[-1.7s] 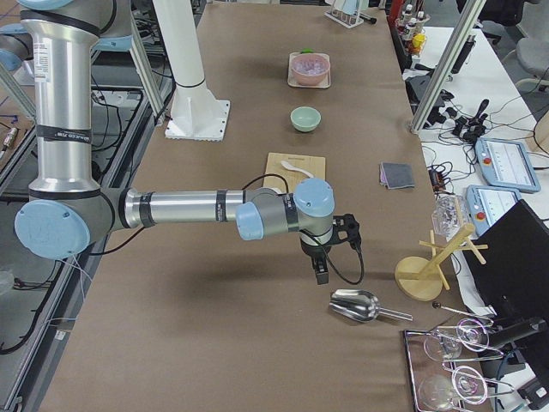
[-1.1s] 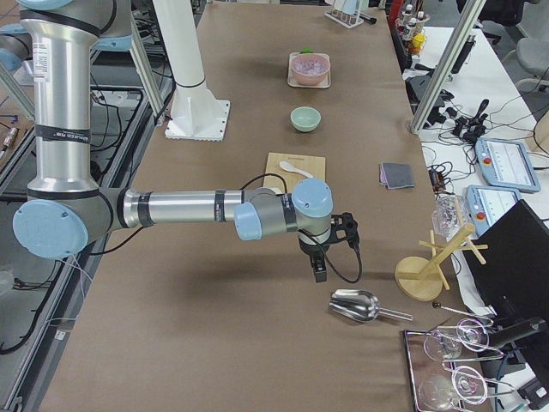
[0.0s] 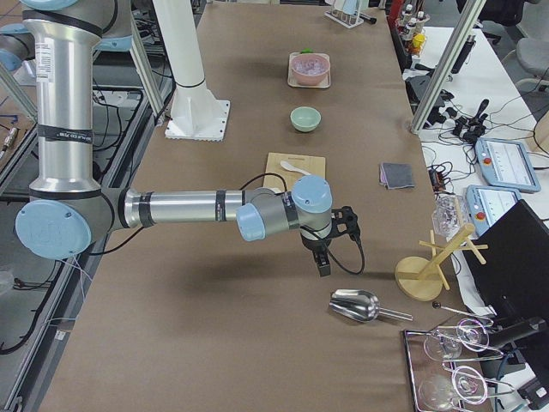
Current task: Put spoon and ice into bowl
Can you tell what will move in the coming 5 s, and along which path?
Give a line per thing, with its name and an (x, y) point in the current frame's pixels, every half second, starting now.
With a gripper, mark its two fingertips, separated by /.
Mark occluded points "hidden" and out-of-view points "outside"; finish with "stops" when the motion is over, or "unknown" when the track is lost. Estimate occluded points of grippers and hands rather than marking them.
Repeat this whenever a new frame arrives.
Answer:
white spoon: (294, 168) (294, 168) (294, 168) (294, 168) (294, 168) (294, 168) (295, 166) (297, 162) (299, 158) (304, 143) (310, 123)
right gripper: (325, 276)/(325, 271) (326, 248)/(326, 244) (323, 213)/(323, 209) (317, 188)/(317, 183) (310, 183)/(311, 179) (302, 179)/(304, 174) (300, 173)/(302, 169) (302, 167)/(304, 164) (304, 161)/(307, 159) (307, 147)/(310, 145) (310, 130)/(313, 128)
left gripper: outside outside outside (317, 12)/(319, 12) (322, 23)/(324, 22) (326, 34)/(328, 33) (327, 41)/(330, 40) (327, 44)/(329, 43) (326, 48)/(329, 47) (321, 54)/(324, 53) (315, 61)/(318, 60)

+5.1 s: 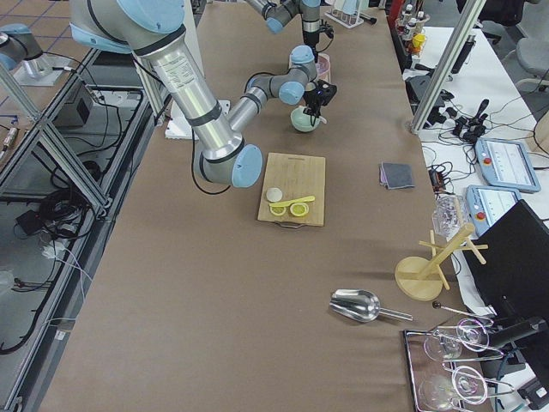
right gripper: (311, 125)/(314, 123) (309, 124)/(312, 122) (307, 123)/(309, 121) (306, 123)/(309, 121) (308, 122)/(310, 120) (309, 121)/(313, 118) (311, 119)/(316, 117) (313, 118)/(319, 116) (311, 116)/(317, 116) (311, 135)/(317, 136) (311, 161)/(317, 163)

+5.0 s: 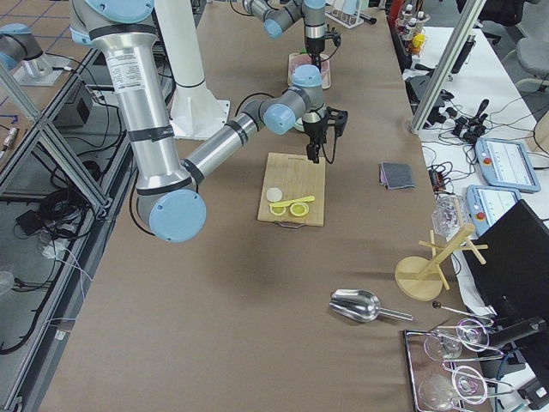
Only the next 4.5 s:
right gripper: (311, 161)/(317, 163) (309, 182)/(314, 183) (317, 203)/(320, 202) (326, 224)/(327, 221) (335, 245)/(335, 240) (332, 260)/(332, 256) (329, 267)/(329, 263) (327, 269)/(327, 265) (324, 273)/(324, 269) (321, 277)/(321, 273)
left gripper: (316, 70)/(318, 70) (313, 88)/(315, 87) (313, 66)/(315, 66) (313, 38)/(316, 38) (314, 10)/(317, 10) (303, 8)/(306, 8) stops

